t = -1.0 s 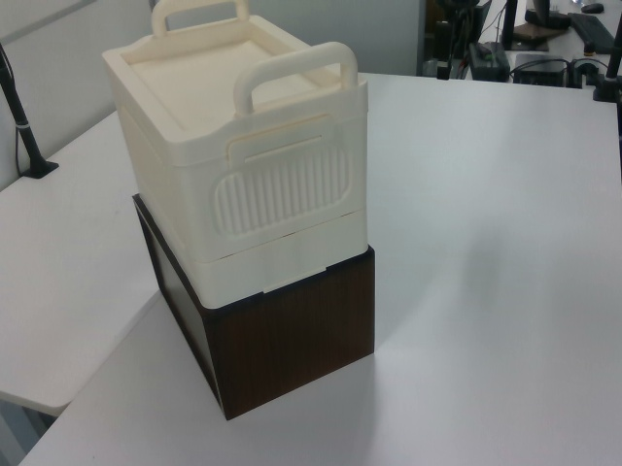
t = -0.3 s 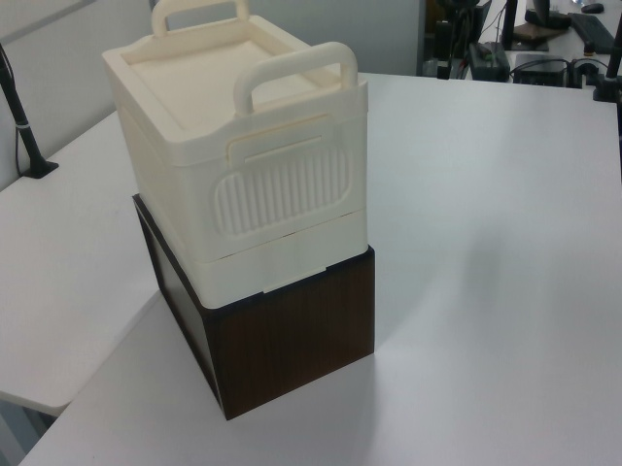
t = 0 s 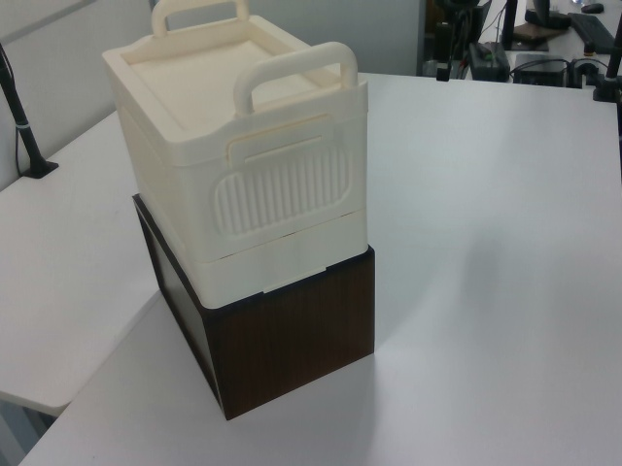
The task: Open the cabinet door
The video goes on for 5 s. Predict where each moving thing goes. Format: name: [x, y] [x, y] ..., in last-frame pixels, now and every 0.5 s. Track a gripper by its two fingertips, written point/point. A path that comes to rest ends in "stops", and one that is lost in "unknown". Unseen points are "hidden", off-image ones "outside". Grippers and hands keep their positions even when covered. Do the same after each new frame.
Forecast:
cream plastic cabinet door: hidden hidden hidden hidden hidden hidden hidden hidden [345, 125] [358, 118] [364, 114]
gripper: [459, 62]/[446, 82] [441, 85]/[440, 106] [411, 99]/[428, 120] [371, 133]/[398, 158] [360, 138]/[381, 158] [357, 140]/[372, 154] [351, 143]/[363, 155] [355, 149]/[359, 153] [387, 138]/[393, 143] [421, 94]/[440, 109] [422, 52]/[444, 67]

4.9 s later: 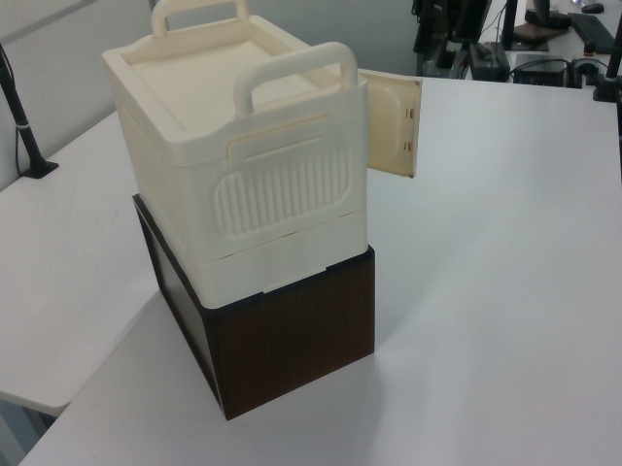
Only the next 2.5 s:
cream plastic cabinet door: [363, 115] [365, 114] [365, 114] [370, 98] [347, 80] [346, 79]
gripper: [423, 53]/[443, 68] [414, 58]/[440, 75] [407, 83]/[431, 100] [399, 74]/[414, 90] [427, 54]/[430, 73] [445, 66]/[439, 87]

